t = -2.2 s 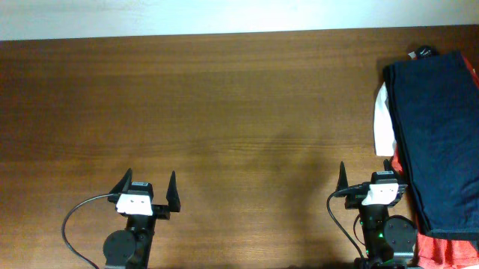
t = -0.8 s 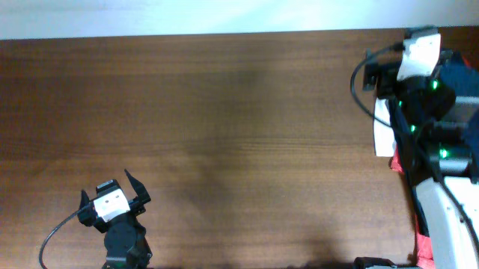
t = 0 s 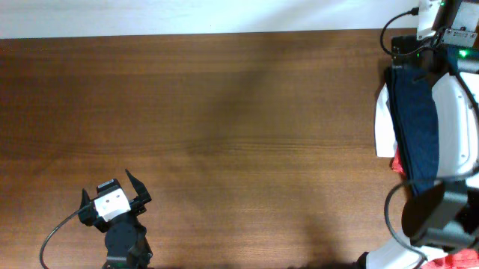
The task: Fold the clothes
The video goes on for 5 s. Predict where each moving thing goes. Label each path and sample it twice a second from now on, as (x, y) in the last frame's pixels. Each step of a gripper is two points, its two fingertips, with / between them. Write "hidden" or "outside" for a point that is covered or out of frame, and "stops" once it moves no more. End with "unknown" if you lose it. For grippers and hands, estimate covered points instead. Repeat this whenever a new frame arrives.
navy blue shorts: (439, 145) (439, 145) (439, 145) (439, 145) (396, 133) (259, 136) (223, 146) (234, 145) (250, 143) (262, 142) (262, 143)
robot's right gripper: (401, 47)/(447, 40) (392, 87)/(420, 83) (387, 87)/(409, 84) (398, 91)/(402, 91) (418, 68)/(418, 68) (176, 123)/(186, 110) (311, 102)/(336, 104) (281, 120)/(304, 119) (314, 123)/(314, 123) (335, 129)/(336, 129) (419, 96)/(453, 115)

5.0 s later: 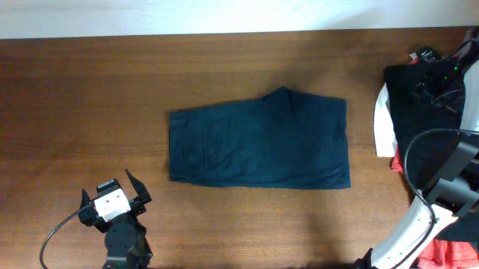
navy blue shorts: (262, 143) (262, 143) (262, 143) (260, 143) (245, 143) (211, 141) (231, 148) (159, 126) (141, 128) (147, 132) (160, 135)
robot's left gripper: (85, 189)/(125, 171) (134, 156)/(177, 165) (165, 109)/(199, 117) (169, 148)/(195, 140) (150, 146)/(151, 146) (194, 100)/(194, 100) (257, 136)/(257, 136) (164, 98)/(164, 98) (78, 112)/(78, 112) (60, 120)/(60, 120) (177, 128)/(177, 128)

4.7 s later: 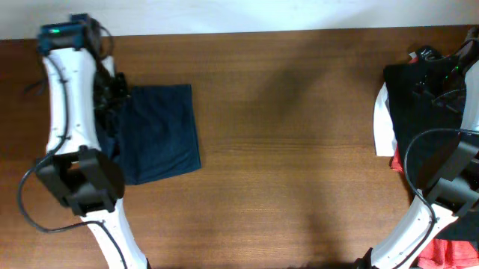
navy blue shorts: (150, 133) (167, 136) (172, 136) (172, 135) (172, 135) (171, 135) (170, 135) (170, 135) (170, 135) (167, 138) (165, 140)
robot's left gripper: (116, 109)/(117, 109) (183, 128)/(183, 128) (200, 126)/(200, 126) (123, 146)/(157, 140) (164, 186)/(164, 186) (131, 137)/(134, 136) (145, 163)/(145, 163) (132, 105)/(132, 105) (141, 117)/(141, 117) (146, 157)/(147, 157) (127, 154)/(135, 150)

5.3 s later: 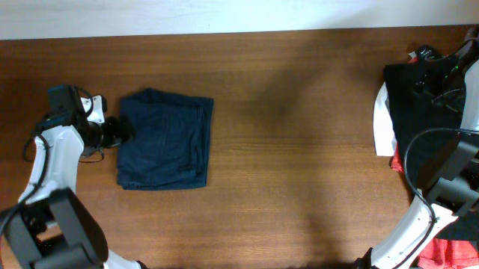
navy blue shorts: (165, 140) (149, 122) (112, 98) (90, 77) (97, 68) stops
robot's left gripper: (101, 138)/(133, 127) (128, 138)/(129, 138) (43, 127)/(43, 126) (84, 100)/(84, 98) (99, 88)/(99, 85) (109, 103)/(112, 74) (103, 133)/(117, 108) (167, 172)/(205, 161) (158, 123)/(195, 140) (134, 155)/(175, 167) (129, 166)/(170, 174)

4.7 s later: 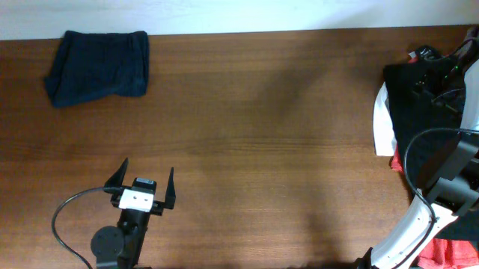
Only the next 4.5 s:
robot's left gripper: (129, 159)/(171, 169) (123, 168)/(165, 172) stops
robot's right gripper: (421, 96)/(454, 116) (421, 96)/(454, 116) (421, 96)/(454, 116) (398, 60)/(439, 77) (381, 65)/(428, 76) (351, 143)/(394, 144) (339, 162)/(379, 159) (332, 165)/(372, 159) stops

